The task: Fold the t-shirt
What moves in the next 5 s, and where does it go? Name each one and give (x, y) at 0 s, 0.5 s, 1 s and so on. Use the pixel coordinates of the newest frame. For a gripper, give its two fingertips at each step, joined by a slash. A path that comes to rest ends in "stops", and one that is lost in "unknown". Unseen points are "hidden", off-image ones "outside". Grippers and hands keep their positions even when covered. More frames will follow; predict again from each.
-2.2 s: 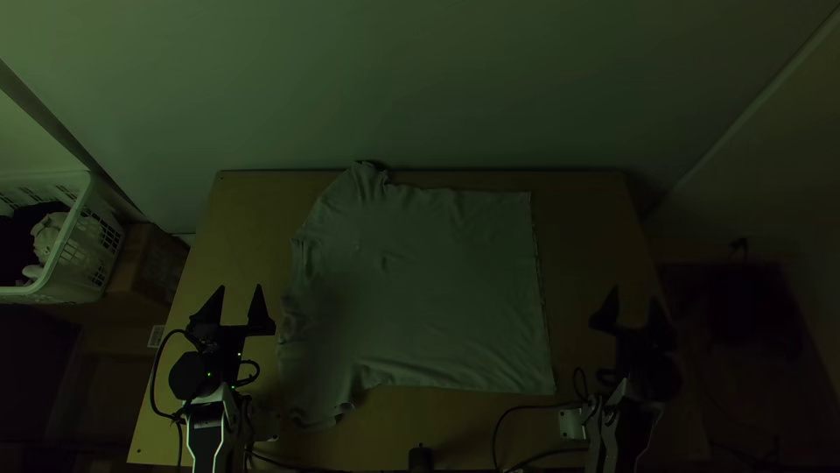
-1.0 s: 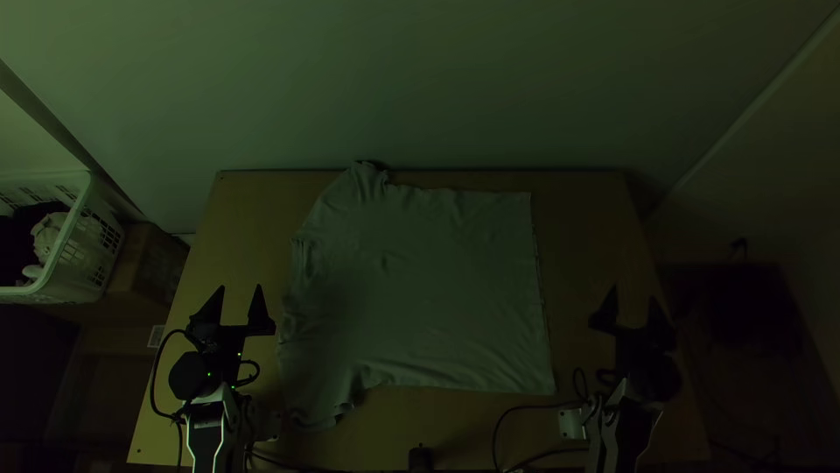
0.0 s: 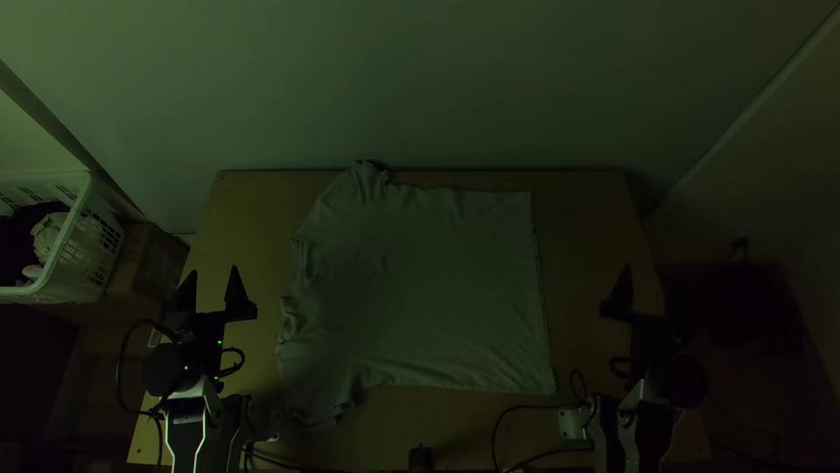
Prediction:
robot's left gripper: (197, 269)/(241, 264) (179, 197)/(228, 194) (215, 136)/(260, 135) (262, 143)/(299, 142) (290, 160)/(322, 160) (307, 177)/(337, 178) (311, 184)/(340, 186) (315, 185)/(344, 188) (312, 188)/(342, 190) (311, 188)/(341, 191) (302, 186)/(332, 188)
robot's right gripper: (624, 262)/(670, 271) (631, 194)/(680, 200) (604, 133)/(648, 138) (562, 134)/(598, 138) (539, 145)/(572, 149) (530, 158)/(560, 163) (529, 161)/(560, 166) (527, 175)/(557, 182) (516, 186)/(544, 193) (510, 188)/(537, 196) (516, 174)/(544, 183)

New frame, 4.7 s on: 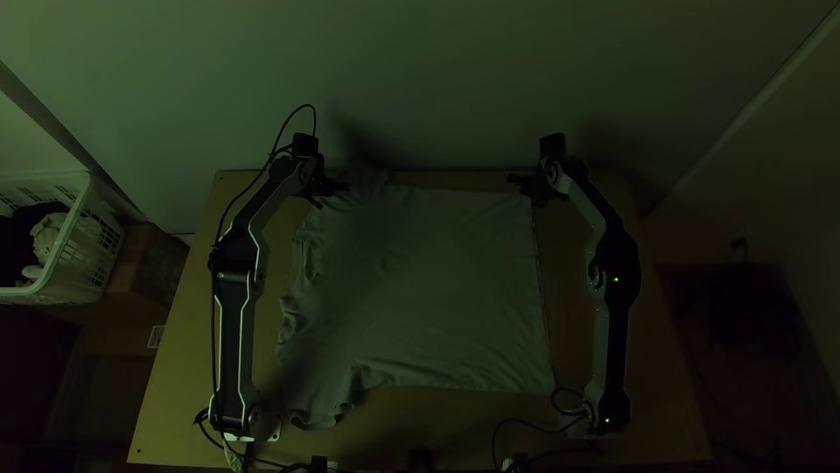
robot's left gripper: (310, 188)/(340, 191) (299, 179)/(329, 179) (297, 182)/(326, 179) (305, 184)/(305, 184) (299, 199)/(299, 199) (297, 224)/(297, 224) (286, 254)/(318, 254) (273, 259)/(307, 258) (258, 297)/(294, 298) (256, 347)/(295, 345) (261, 382)/(301, 371)
robot's right gripper: (513, 187)/(540, 196) (515, 172)/(543, 181) (516, 180)/(544, 188) (520, 181)/(550, 188) (521, 197)/(553, 202) (523, 220)/(556, 224) (520, 241)/(553, 244) (531, 237)/(568, 241) (546, 267)/(585, 274) (546, 322)/(587, 325) (541, 344)/(580, 346)

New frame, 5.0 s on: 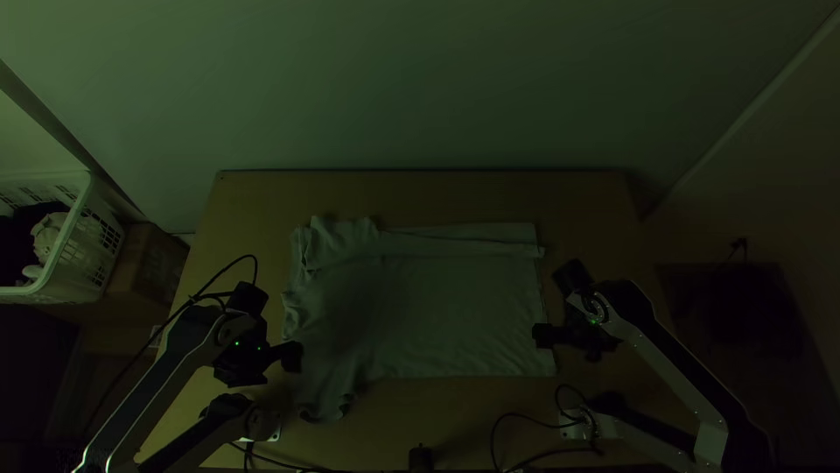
light grey t-shirt: (412, 305) (412, 305) (412, 305) (411, 305) (410, 303) (409, 285) (410, 271) (412, 260) stops
robot's left gripper: (261, 382)/(301, 371) (270, 379)/(310, 372) (273, 374)/(311, 370) (274, 364)/(312, 359) (270, 356)/(307, 348) (259, 319)/(295, 308) (261, 294)/(297, 282) (270, 261)/(299, 251) (274, 250)/(306, 239) (282, 228)/(308, 210) (274, 241)/(291, 224)
robot's right gripper: (541, 344)/(580, 346) (536, 350)/(575, 351) (534, 358)/(574, 358) (532, 368)/(570, 368) (523, 367)/(560, 364) (526, 332)/(563, 331) (528, 295)/(564, 296) (523, 258)/(558, 260) (517, 233)/(550, 236) (532, 217)/(565, 222) (550, 191)/(586, 196)

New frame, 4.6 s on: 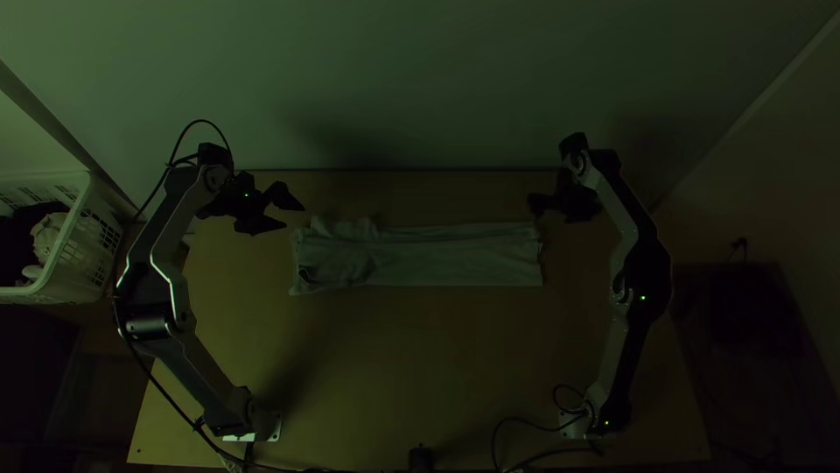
light grey t-shirt: (413, 255) (413, 255) (413, 255) (413, 255) (416, 255) (415, 255) (361, 257) (325, 256) (345, 255) (371, 256) (379, 258)
robot's left gripper: (282, 227)/(306, 208) (270, 249)/(287, 233) (273, 268)/(288, 256) (298, 271)/(313, 260) (327, 262)/(347, 253) (319, 262)/(346, 258) (262, 260)/(292, 252) (213, 248)/(247, 242) (269, 223)/(305, 227) (339, 226)/(374, 235) (385, 237)/(417, 248)
robot's right gripper: (534, 216)/(567, 221) (553, 185)/(590, 191) (577, 169)/(618, 177) (580, 186)/(622, 194) (579, 196)/(621, 204) (574, 207)/(614, 215) (579, 204)/(618, 212) (588, 204)/(627, 214) (600, 211)/(640, 221) (609, 220)/(649, 232) (602, 237)/(641, 248)

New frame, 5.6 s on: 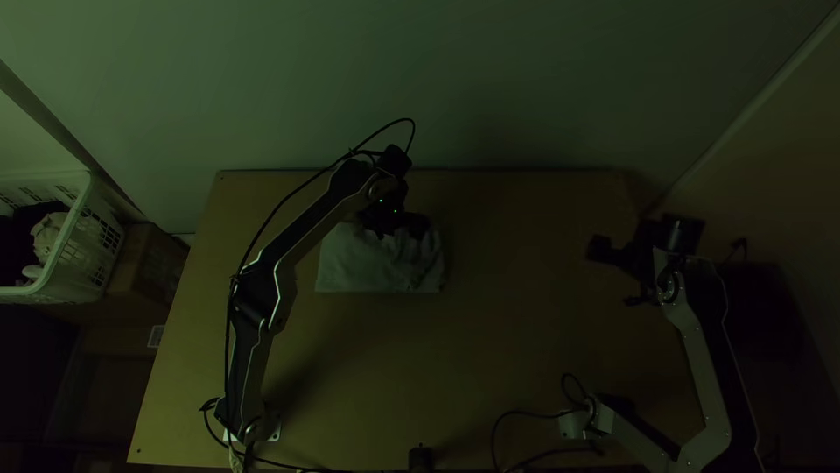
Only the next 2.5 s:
robot's left gripper: (390, 233)/(423, 240) (346, 193)/(383, 198) (252, 172)/(296, 177) (178, 198)/(229, 198) (182, 256)/(231, 255) (211, 283)/(255, 282)
robot's right gripper: (588, 238)/(626, 248) (601, 214)/(643, 221) (637, 189)/(689, 193) (650, 220)/(711, 219) (620, 267)/(676, 264) (593, 278)/(640, 277)

